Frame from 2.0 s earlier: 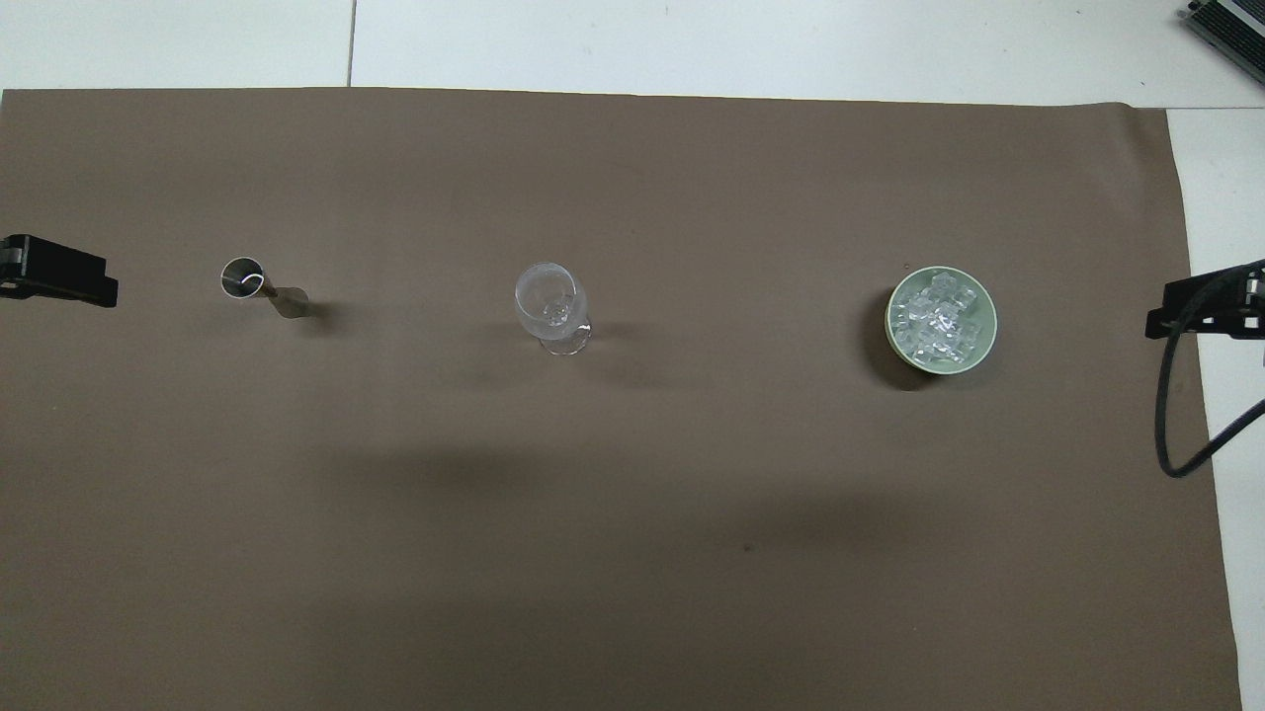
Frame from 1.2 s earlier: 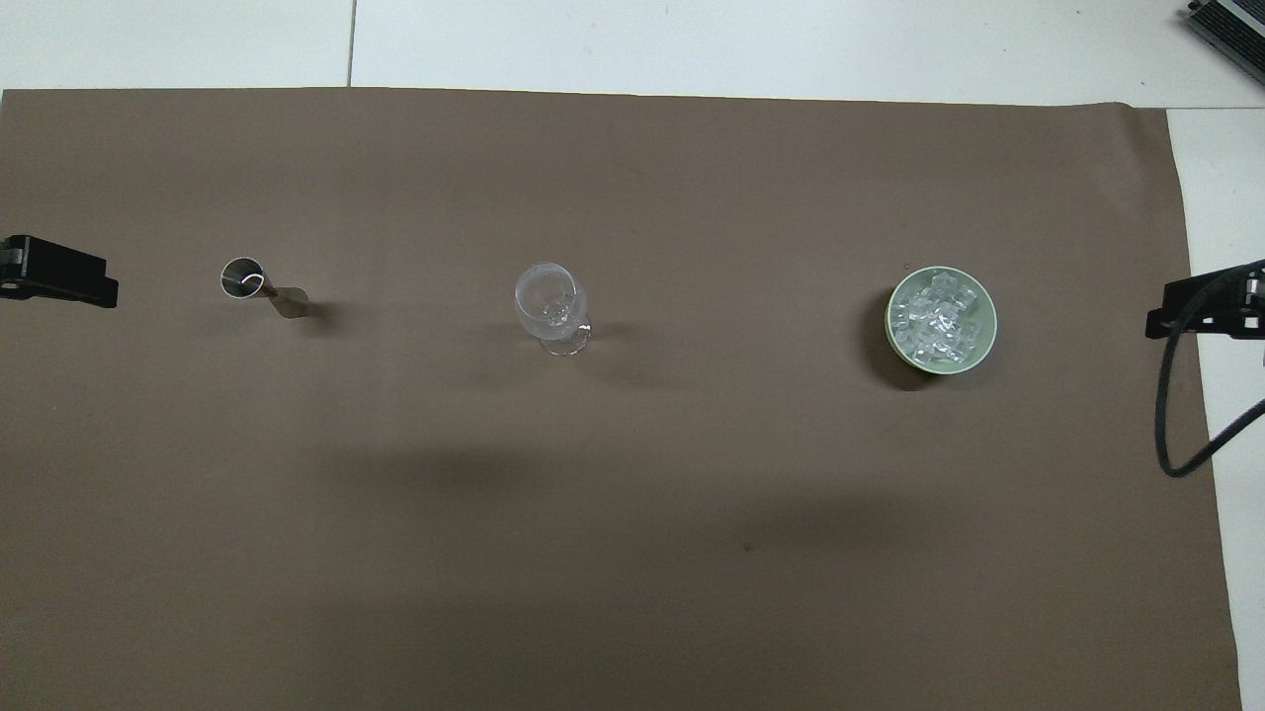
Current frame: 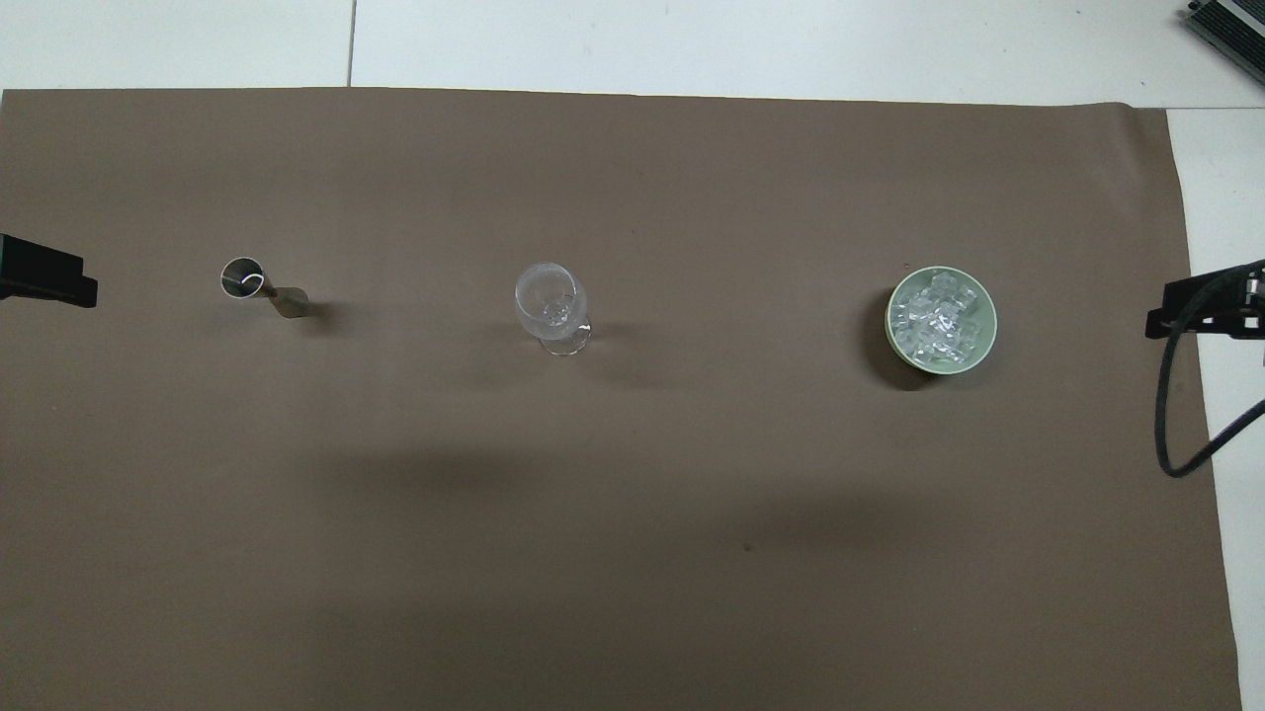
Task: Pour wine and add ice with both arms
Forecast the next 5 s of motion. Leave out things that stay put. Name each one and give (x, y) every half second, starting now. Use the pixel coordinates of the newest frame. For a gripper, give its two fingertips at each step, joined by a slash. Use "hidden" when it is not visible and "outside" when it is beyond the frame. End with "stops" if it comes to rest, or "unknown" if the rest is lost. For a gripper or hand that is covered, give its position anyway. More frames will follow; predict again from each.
robot's left gripper: (84, 293)/outside (84, 293)/outside (83, 294)/outside (38, 307)/outside (29, 312)/outside (61, 308)/(37, 244) (109, 293)/(96, 223) (151, 319)/(146, 252) (199, 328)/(200, 263) (233, 327)/(232, 262) (239, 318)/(234, 259)

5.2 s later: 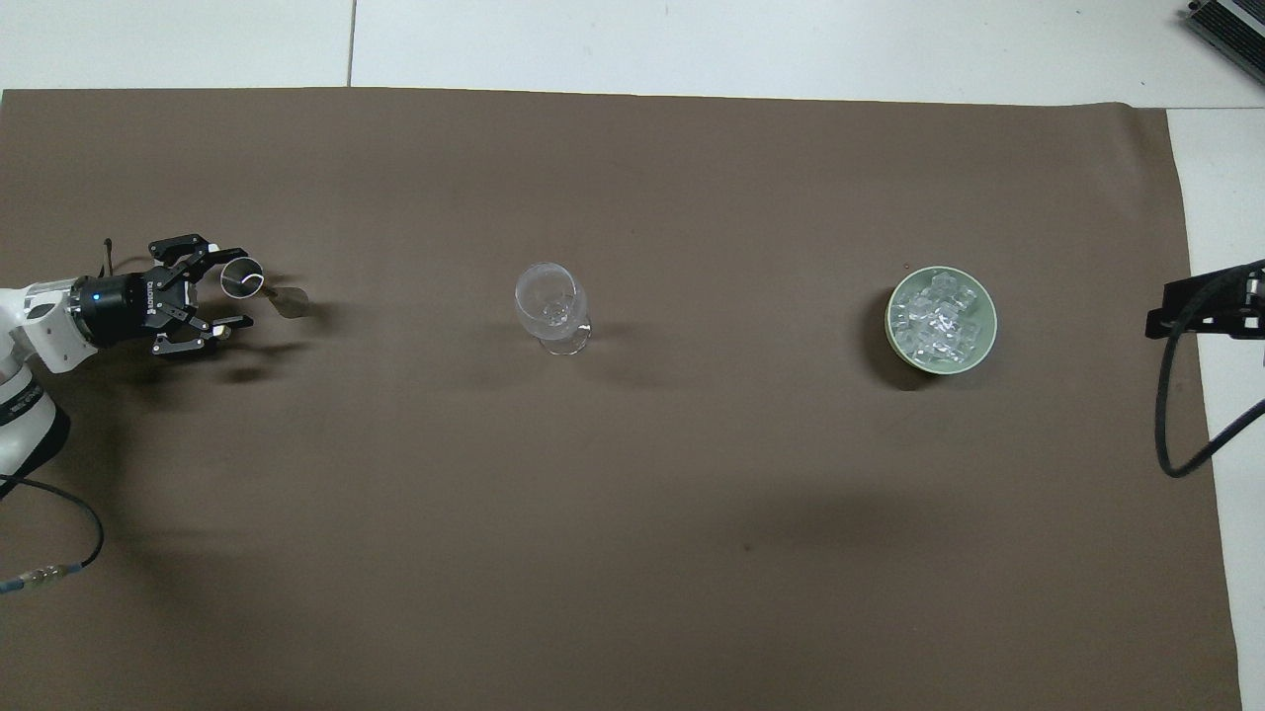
metal jigger: (263, 288) (263, 288) (263, 288) (263, 288) (263, 288) (261, 287) (244, 276) (210, 252) (228, 251) (301, 258) (394, 251)
robot's left gripper: (245, 318)/(240, 256) (258, 314)/(253, 255) (267, 311)/(263, 261) (274, 311)/(271, 267) (278, 306)/(275, 272) (278, 298)/(276, 280) (264, 286)/(263, 268) (229, 264)/(226, 243) (242, 263)/(240, 242) (319, 274)/(318, 252) (416, 263)/(415, 242)
robot's right gripper: outside/(1156, 326) outside/(1156, 326) outside/(1156, 326) outside/(1156, 326) (1259, 352)/(1147, 326) (1241, 340)/(1130, 316) (1249, 359)/(1138, 334) (1246, 363)/(1134, 339) stops

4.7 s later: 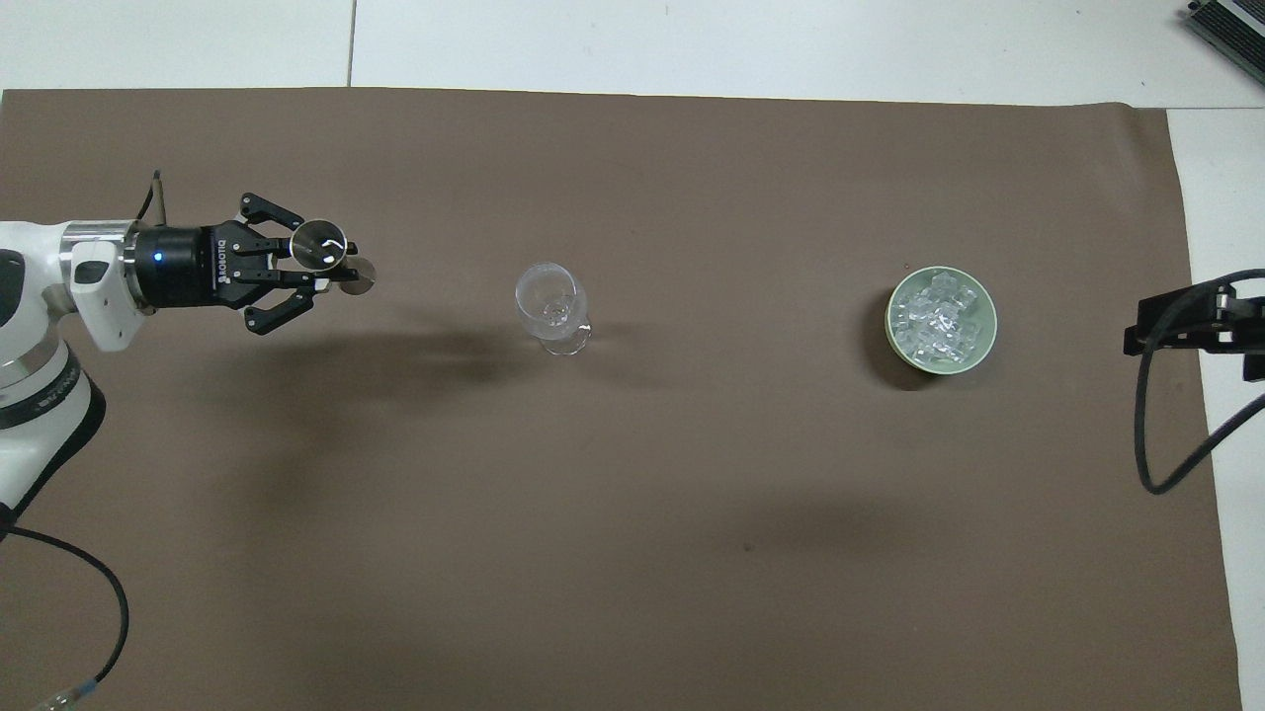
metal jigger: (334, 257) (423, 249) (454, 263) (460, 261) (455, 261) (443, 265) (443, 264) (460, 261) (476, 262) (484, 261) (492, 266)
robot's left gripper: (352, 271)/(351, 250) (443, 264)/(442, 243) (470, 278)/(468, 257) (475, 275)/(472, 254) (468, 275)/(465, 255) (455, 282)/(452, 261) (449, 279)/(446, 259) (464, 282)/(461, 262) (479, 278)/(476, 258) stops
robot's right gripper: (1244, 367)/(1132, 342) (1244, 367)/(1133, 343) (1244, 367)/(1132, 343) (1244, 367)/(1132, 343) (1243, 368)/(1132, 343) (1243, 368)/(1132, 344) (1244, 368)/(1132, 344) (1243, 368)/(1131, 344) (1242, 367)/(1130, 343) (1230, 364)/(1120, 343) (1207, 358)/(1101, 340)

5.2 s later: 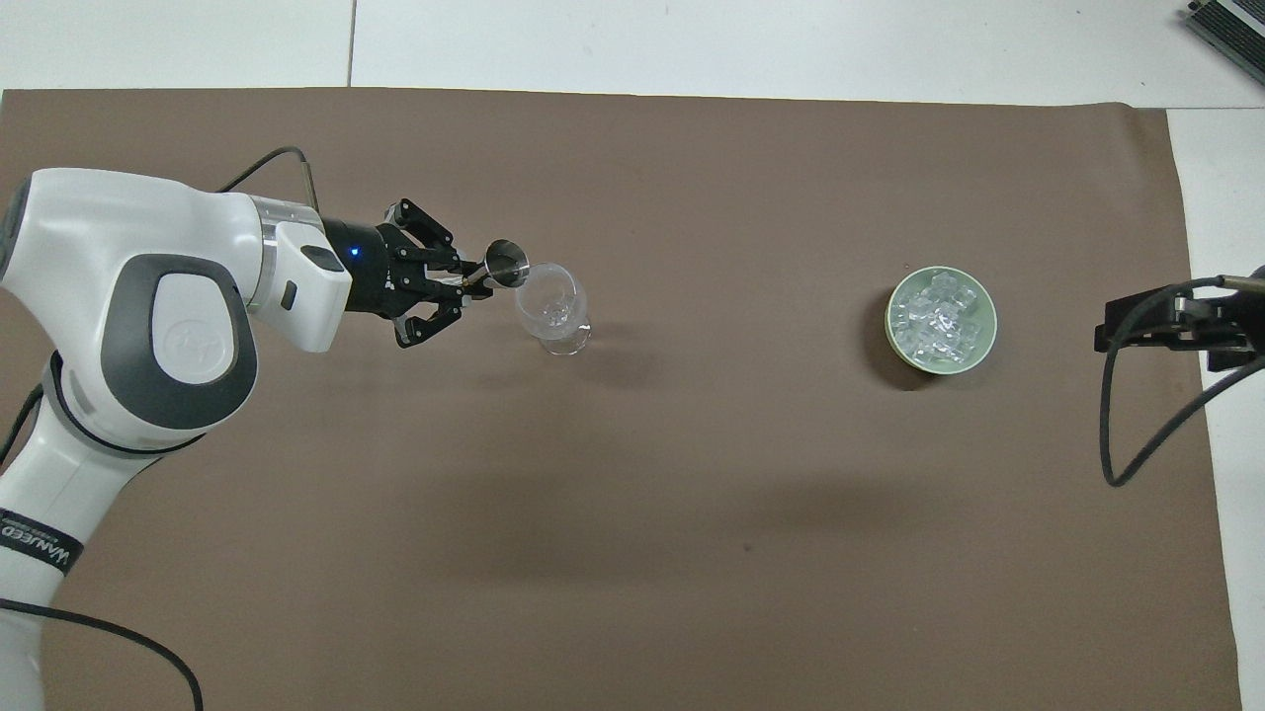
robot's left gripper: (484, 290)/(482, 270) (494, 290)/(492, 271) (491, 294)/(489, 275) (490, 294)/(487, 274) (490, 299)/(487, 280) (480, 292)/(478, 273) (482, 296)/(479, 277) (485, 297)/(482, 277) (473, 296)/(469, 276) (473, 303)/(469, 284) (464, 310)/(458, 291)

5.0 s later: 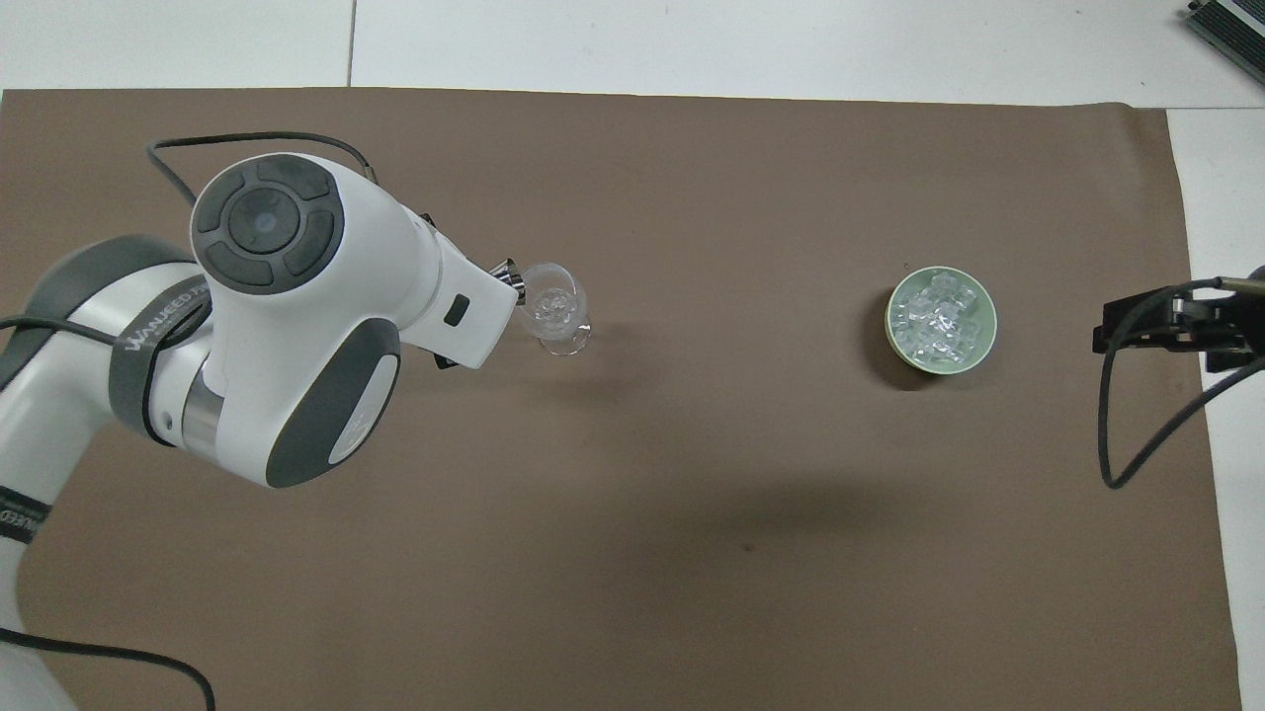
metal jigger: (488, 288) (496, 290) hidden hidden hidden hidden hidden (286, 236) (200, 270) (187, 313) (166, 338)
robot's left gripper: (463, 311)/(458, 291) (474, 316)/(468, 296) (463, 302)/(457, 283) (478, 301)/(472, 282) (480, 309)/(474, 290) (476, 303)/(470, 283) (393, 271)/(386, 251) (258, 257)/(255, 238) (208, 291)/(208, 273) (206, 327)/(205, 310) (192, 348)/(191, 332)
robot's right gripper: (1206, 359)/(1100, 341) (1206, 359)/(1100, 341) (1205, 359)/(1100, 342) (1205, 360)/(1099, 342) (1206, 360)/(1100, 342) (1206, 360)/(1100, 342) (1206, 360)/(1100, 342) (1171, 350)/(1072, 337) (1107, 308)/(1018, 312) (1061, 288)/(980, 308) (1013, 298)/(944, 331)

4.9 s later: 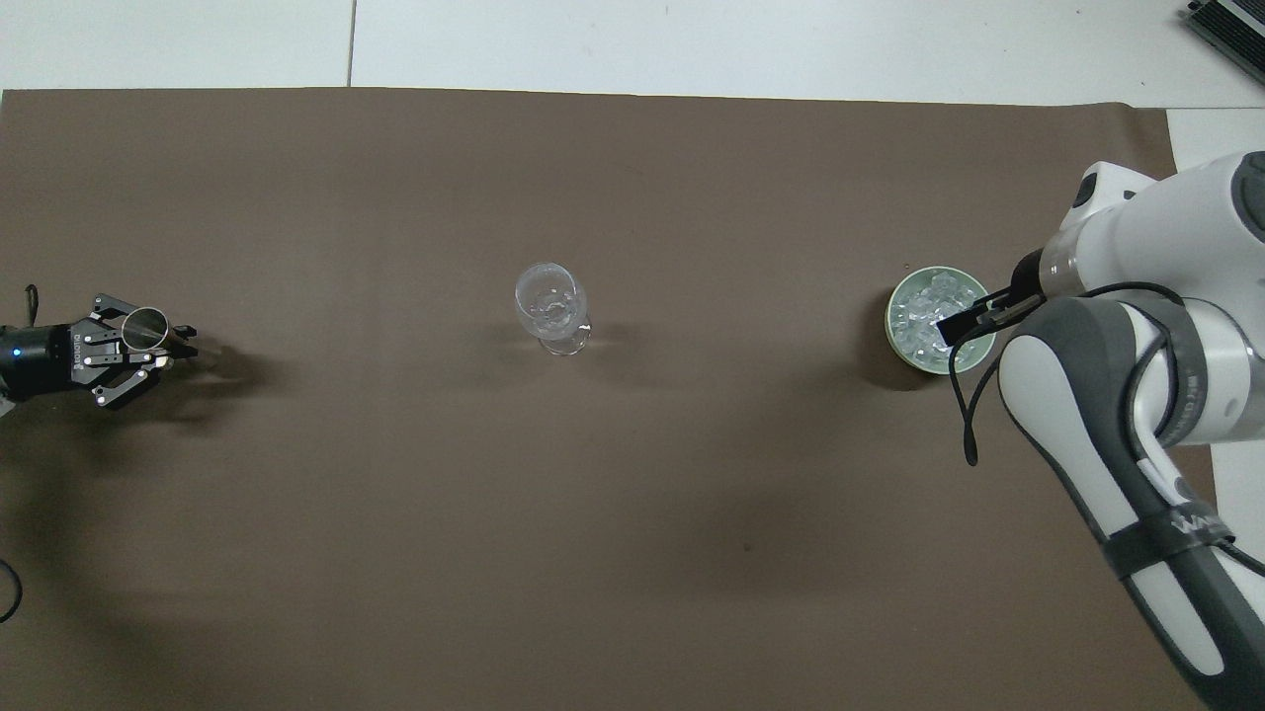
clear ice cube: (923, 332) (923, 332) (923, 332) (923, 332) (923, 332) (923, 329) (933, 314) (953, 301) (944, 306) hidden hidden
robot's left gripper: (190, 349)/(189, 332) (206, 349)/(205, 333) (206, 349)/(205, 334) (206, 351)/(205, 335) (204, 361)/(201, 328) (146, 365)/(142, 326) (47, 330)/(46, 287) (100, 277)/(84, 236) (148, 262)/(95, 240) (135, 262)/(43, 252) (119, 292)/(10, 287)
robot's right gripper: (1016, 297)/(945, 329) (988, 296)/(926, 334) (967, 300)/(921, 330) (958, 304)/(921, 328) (950, 310)/(926, 325) (946, 312)/(929, 322) (955, 302)/(937, 310) (978, 291)/(957, 296) (995, 301)/(970, 308) (864, 316)/(839, 319) (696, 288)/(671, 287)

